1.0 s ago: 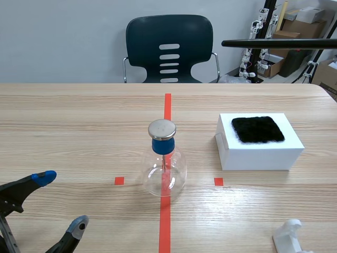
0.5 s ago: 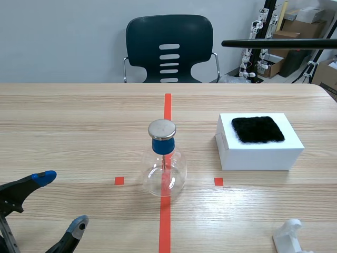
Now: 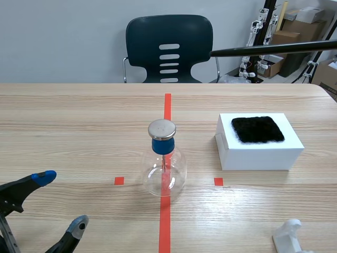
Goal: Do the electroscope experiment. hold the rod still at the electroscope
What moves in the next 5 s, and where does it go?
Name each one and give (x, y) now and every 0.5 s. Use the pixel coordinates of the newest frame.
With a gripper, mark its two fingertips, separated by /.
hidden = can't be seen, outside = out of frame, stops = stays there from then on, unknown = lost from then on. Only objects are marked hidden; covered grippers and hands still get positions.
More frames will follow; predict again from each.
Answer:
black rod: (300, 47) (246, 73) (230, 91) (233, 96) stops
robot's right gripper: outside (299, 67)/(301, 59) (293, 80)/(294, 73) (295, 87)/(295, 81) stops

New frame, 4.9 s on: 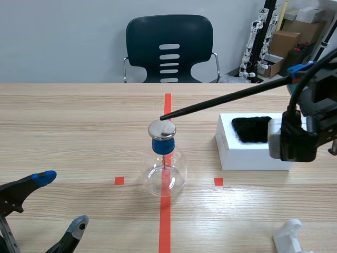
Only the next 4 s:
black rod: (232, 97) (244, 101) (259, 131) (268, 145) stops
robot's right gripper: (293, 88)/(293, 82) (311, 93)/(314, 85) outside outside stops

